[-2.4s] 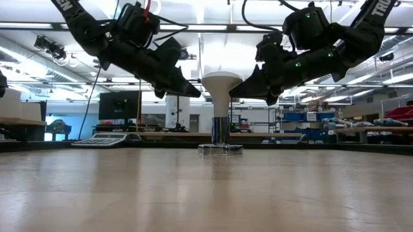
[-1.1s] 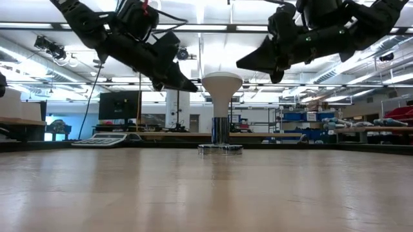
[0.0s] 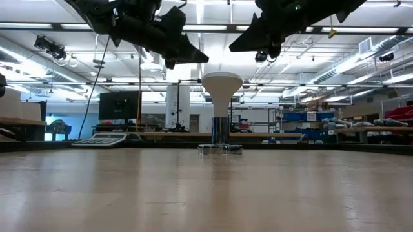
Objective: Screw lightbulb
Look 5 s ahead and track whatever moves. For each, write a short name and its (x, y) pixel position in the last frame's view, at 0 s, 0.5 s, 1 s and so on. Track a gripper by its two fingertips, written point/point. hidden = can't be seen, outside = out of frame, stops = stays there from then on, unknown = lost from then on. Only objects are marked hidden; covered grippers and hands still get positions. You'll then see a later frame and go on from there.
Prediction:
robot's left gripper: (208, 57)/(208, 57) (214, 44)/(214, 43) (218, 47)/(218, 47) (221, 52)/(221, 52) (221, 51)/(221, 51) (221, 53)/(221, 53) (227, 70)/(227, 70) (227, 76)/(227, 76) (225, 79)/(225, 79) stops
robot's right gripper: (231, 50)/(231, 50) (231, 49)/(231, 50) (230, 48)/(230, 48) (229, 44)/(229, 44) (231, 50)/(231, 50) (238, 64)/(238, 64) (240, 72)/(240, 72) (243, 78)/(243, 79) (245, 83)/(245, 83) (244, 66)/(244, 66) (236, 82)/(236, 82)

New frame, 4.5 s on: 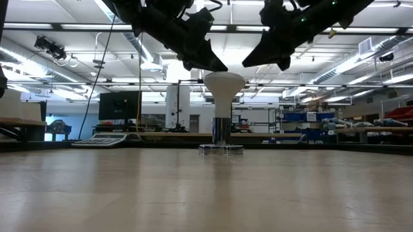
robot's right gripper: (244, 66)/(244, 66) (236, 82)/(236, 82) (241, 86)/(241, 86) (243, 61)/(243, 61) (236, 78)/(237, 78) (242, 85)/(242, 85) (242, 66)/(242, 66) (236, 78)/(236, 78) (249, 81)/(250, 81) (245, 62)/(245, 63) (234, 70)/(235, 70)

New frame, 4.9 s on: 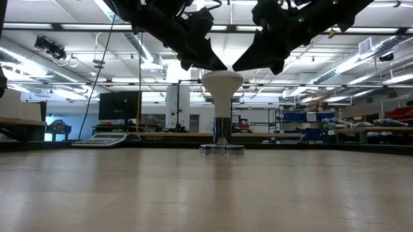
robot's right gripper: (234, 69)/(235, 69) (238, 79)/(238, 79) (248, 83)/(248, 84) (239, 69)/(240, 70) (234, 77)/(235, 77) (242, 81)/(242, 81) (253, 82)/(253, 82) (238, 68)/(238, 68) (240, 79)/(240, 79) (246, 84)/(247, 85) (245, 69)/(246, 70)

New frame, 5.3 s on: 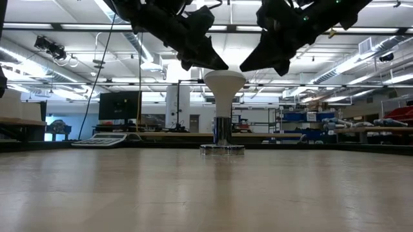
robot's right gripper: (242, 69)/(242, 69) (236, 76)/(237, 76) (247, 88)/(247, 88) (246, 67)/(246, 68) (235, 72)/(236, 73) (235, 79)/(235, 79) (241, 89)/(241, 89) (249, 75)/(250, 75) (243, 61)/(243, 62) (231, 73)/(231, 73) (235, 82)/(235, 83)

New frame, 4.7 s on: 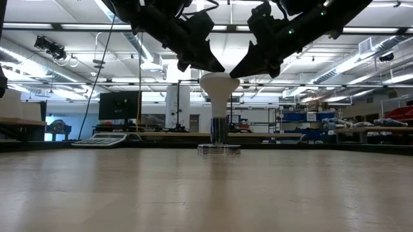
white lightbulb: (219, 95) (216, 95) (215, 95) (214, 95) (213, 95) (213, 95) (212, 95) (212, 95) stops
chrome lamp socket base: (219, 137) (214, 137) (212, 137) stops
robot's left gripper: (224, 72)/(224, 72) (222, 75)/(222, 75) (222, 75)/(222, 75) (221, 76)/(221, 76) (221, 77)/(221, 77) (221, 77)/(221, 77) (222, 75)/(222, 75) (222, 74)/(223, 73) (216, 70)/(218, 69) (216, 63)/(216, 62) (209, 73)/(210, 73)
robot's right gripper: (232, 77)/(232, 77) (236, 84)/(236, 85) (237, 71)/(237, 71) (228, 73)/(228, 74) (233, 85)/(234, 85) (240, 87)/(240, 88) (237, 67)/(237, 67) (236, 67)/(237, 67) (235, 64)/(235, 64) (225, 65)/(225, 65) (221, 80)/(222, 80)

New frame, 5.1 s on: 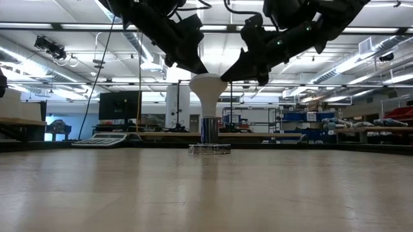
robot's right gripper: (222, 79)/(223, 80) (228, 84)/(228, 84) (226, 57)/(226, 57) (222, 66)/(222, 66) (221, 74)/(221, 74) (225, 81)/(225, 81) (240, 78)/(240, 78) (219, 63)/(219, 64) (218, 76)/(218, 76) (232, 84)/(232, 84) (229, 77)/(230, 77)

